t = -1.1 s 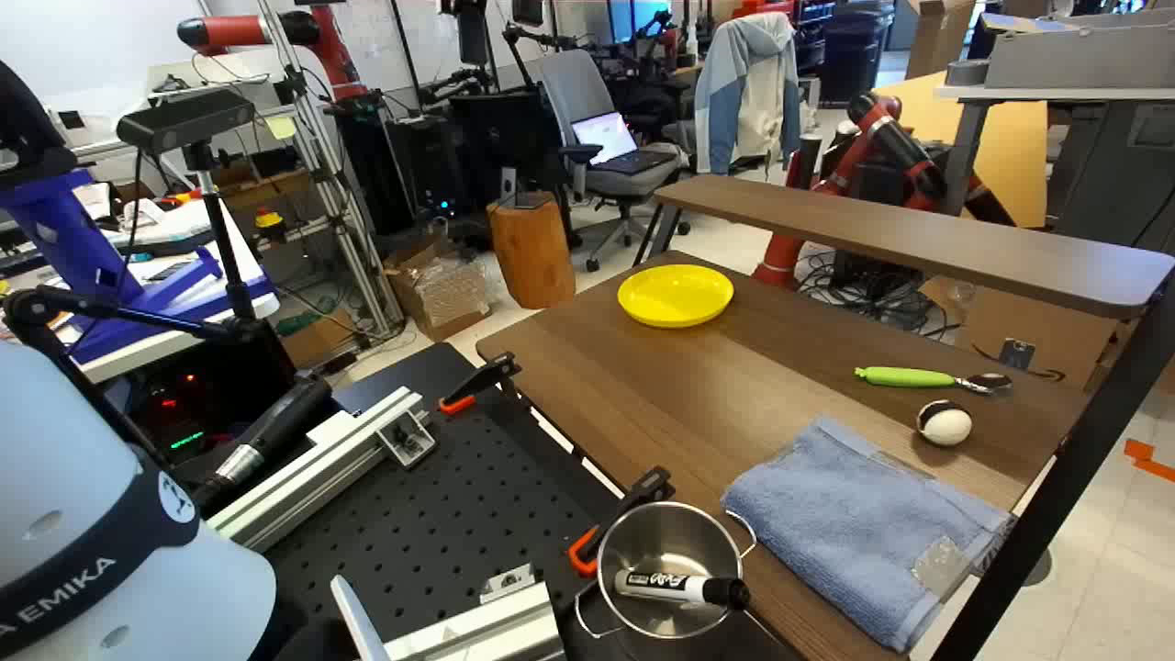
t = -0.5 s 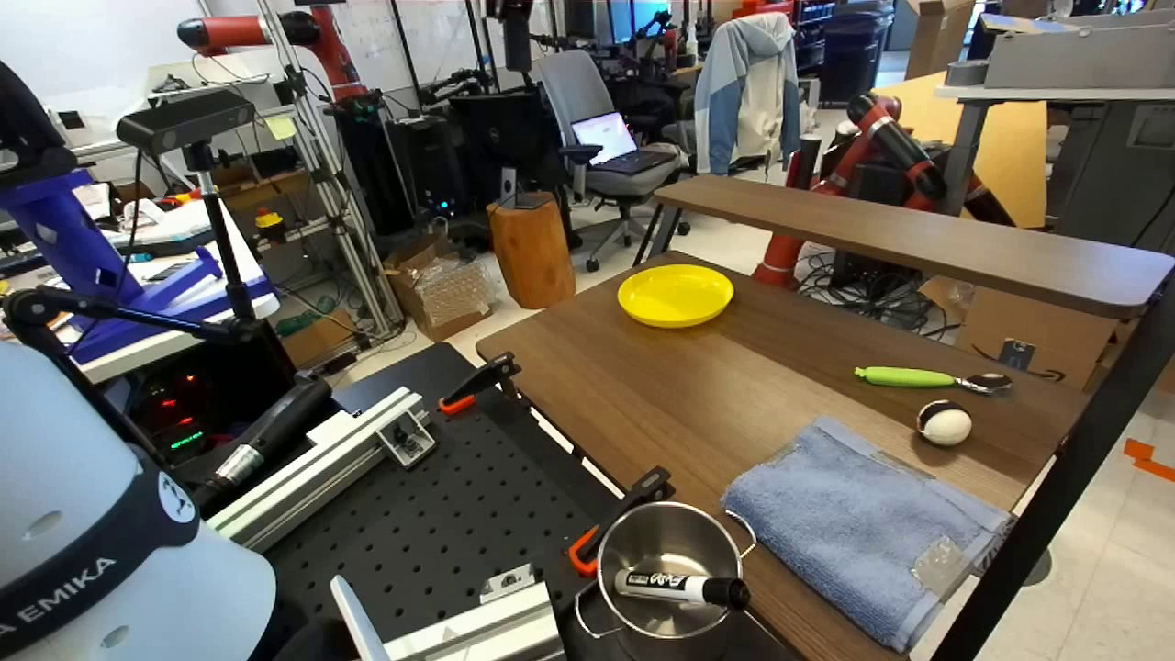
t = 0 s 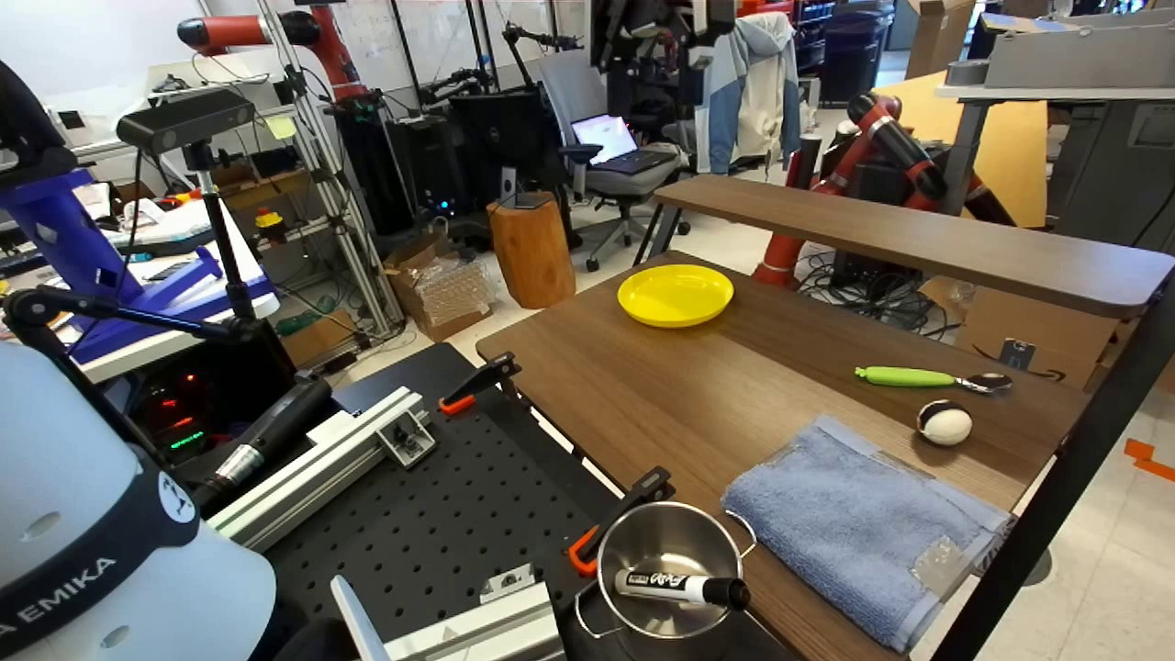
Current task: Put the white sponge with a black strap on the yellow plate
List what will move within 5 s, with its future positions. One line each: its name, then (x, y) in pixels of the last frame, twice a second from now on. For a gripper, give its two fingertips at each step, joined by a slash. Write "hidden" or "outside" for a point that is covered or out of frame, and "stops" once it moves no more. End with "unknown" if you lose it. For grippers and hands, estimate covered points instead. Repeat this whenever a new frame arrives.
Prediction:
white sponge with black strap: (944, 422) (944, 422) (944, 422) (944, 422) (944, 422) (943, 422) (941, 420) (939, 418) (928, 397) (908, 359) (872, 294)
gripper: (688, 106)/(622, 117) (812, 162)/(733, 159) (902, 208)/(815, 191) (962, 276)/(874, 243) (978, 347)/(897, 306) (988, 413)/(915, 365) (979, 434)/(914, 387) (951, 431)/(912, 400) (936, 417)/(923, 407) (912, 381)/(901, 374) (869, 297)/(858, 292)

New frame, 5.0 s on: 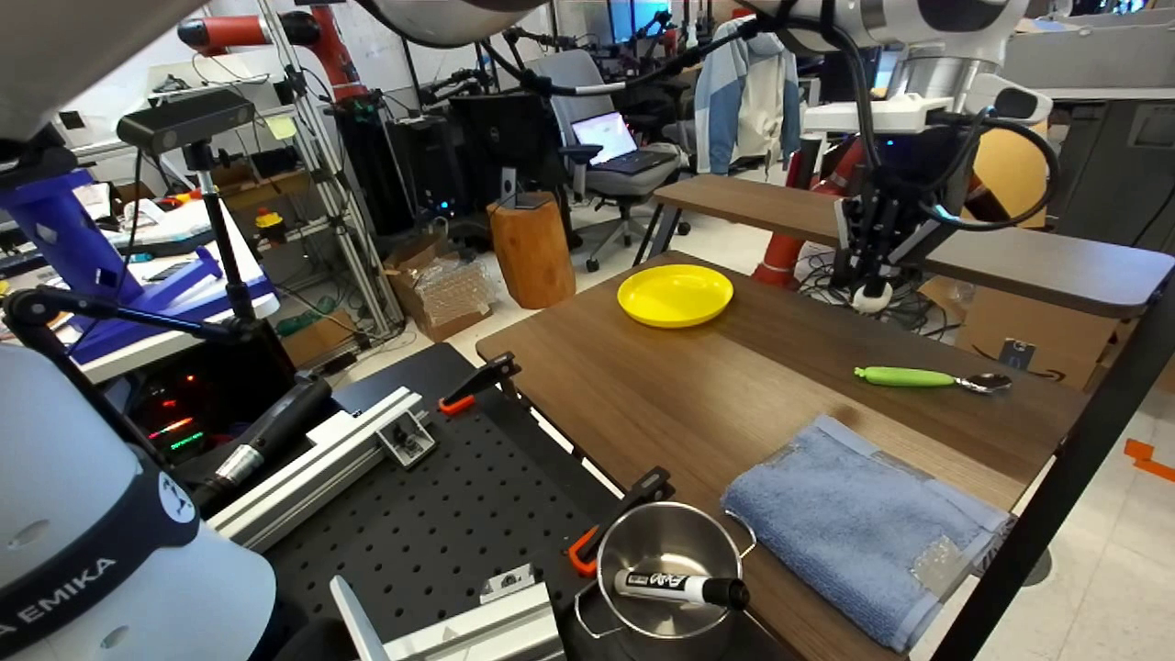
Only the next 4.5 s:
white sponge with black strap: (872, 294) (822, 293) (767, 307) (728, 292) (688, 278) (674, 269) (677, 273) (682, 281) (685, 289) (685, 292)
gripper: (869, 297)/(858, 292) (819, 296)/(808, 294) (766, 308)/(755, 306) (717, 290)/(707, 289) (677, 277)/(668, 276) (671, 268)/(662, 267) (679, 275)/(670, 273) (679, 285)/(671, 284) (695, 284)/(665, 280) (705, 268)/(661, 263)

